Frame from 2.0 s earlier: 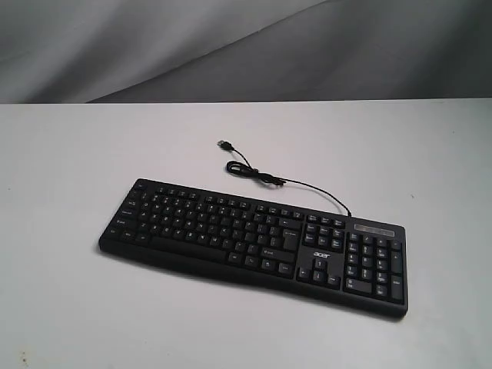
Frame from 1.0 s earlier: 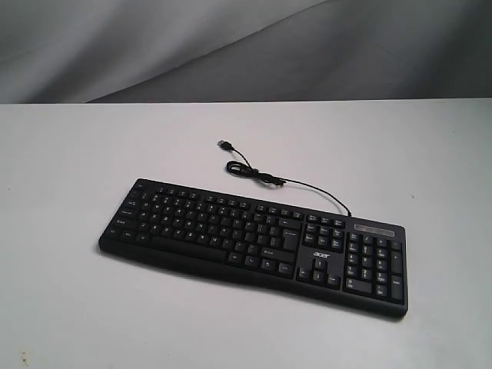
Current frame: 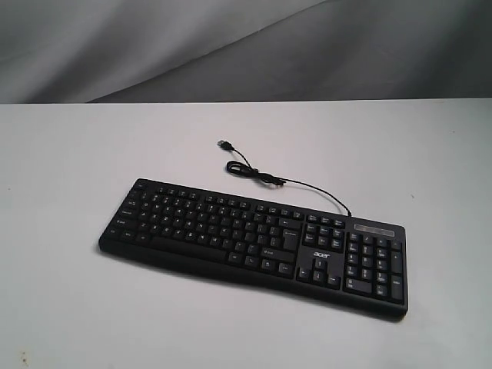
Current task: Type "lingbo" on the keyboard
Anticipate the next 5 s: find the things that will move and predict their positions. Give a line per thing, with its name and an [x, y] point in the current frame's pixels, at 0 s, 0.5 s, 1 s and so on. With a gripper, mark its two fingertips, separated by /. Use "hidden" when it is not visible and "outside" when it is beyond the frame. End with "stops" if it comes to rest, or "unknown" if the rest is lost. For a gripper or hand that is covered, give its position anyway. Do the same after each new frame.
robot's right gripper: outside outside [481, 20]/[481, 20] outside [264, 142]/[264, 142] [209, 202]/[209, 202] [223, 218]/[223, 218] [229, 228]/[229, 228] stops

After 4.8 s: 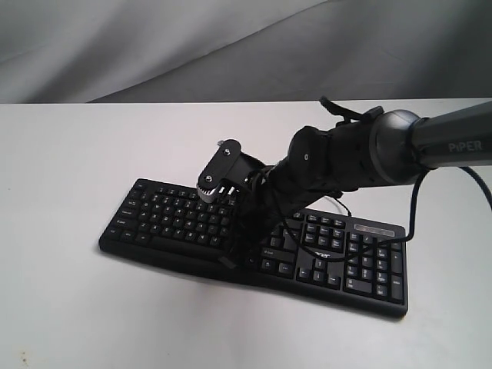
robot's right gripper: [233, 229]/[233, 229] [234, 232]/[234, 232] [224, 210]/[224, 210] [222, 218]/[222, 218] [223, 220]/[223, 220] [210, 220]/[210, 220] [194, 234]/[194, 234] [195, 235]/[195, 235] [197, 234]/[197, 234] [198, 237]/[198, 237] [191, 229]/[191, 229]

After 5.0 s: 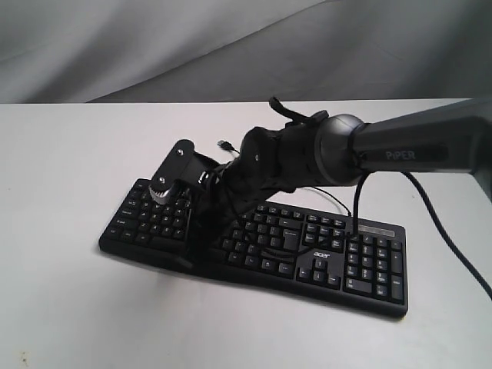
robot's right gripper: [191, 229]/[191, 229] [183, 221]/[183, 221] [186, 216]/[186, 216] [187, 217]/[187, 217] [188, 218]/[188, 218] [188, 218]/[188, 218] [185, 217]/[185, 217] [183, 231]/[183, 231] [185, 234]/[185, 234] [186, 234]/[186, 234] [200, 209]/[200, 209]

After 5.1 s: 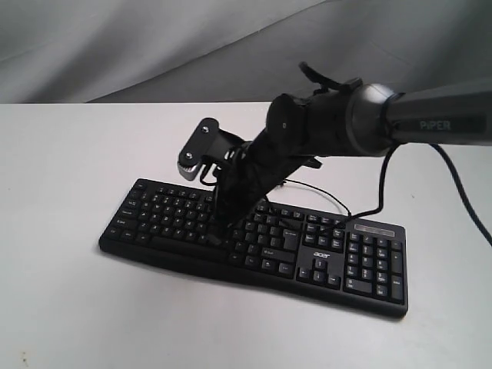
robot's right gripper: [216, 212]/[216, 212] [229, 214]/[229, 214] [233, 217]/[233, 217] [234, 221]/[234, 221] [235, 223]/[235, 223] [232, 207]/[232, 207] outside outside stops

